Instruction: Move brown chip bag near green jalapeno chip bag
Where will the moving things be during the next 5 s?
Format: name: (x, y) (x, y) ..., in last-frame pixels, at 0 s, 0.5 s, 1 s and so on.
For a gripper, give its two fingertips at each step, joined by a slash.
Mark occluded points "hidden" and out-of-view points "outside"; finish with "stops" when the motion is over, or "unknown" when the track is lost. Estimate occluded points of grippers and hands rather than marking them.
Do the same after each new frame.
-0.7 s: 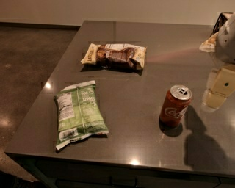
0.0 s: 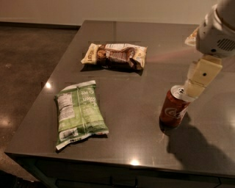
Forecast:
brown chip bag: (115, 57) (115, 57) (115, 57) (115, 57) (115, 57) (115, 57) (115, 57) (114, 57) (113, 63) (110, 71) (106, 77)
green jalapeno chip bag: (79, 114) (79, 114) (79, 114) (79, 114) (79, 114) (79, 114) (79, 114) (79, 114) (79, 114) (77, 117) (70, 124)
robot gripper: (187, 99)/(186, 42) (163, 86)/(168, 43) (139, 73)/(149, 44) (128, 71)/(138, 45) (120, 71)/(131, 46) (120, 72)/(127, 49) (121, 68)/(126, 53) (123, 65)/(125, 57) (125, 67)/(127, 60) (124, 72)/(126, 64) (120, 77)/(122, 69)

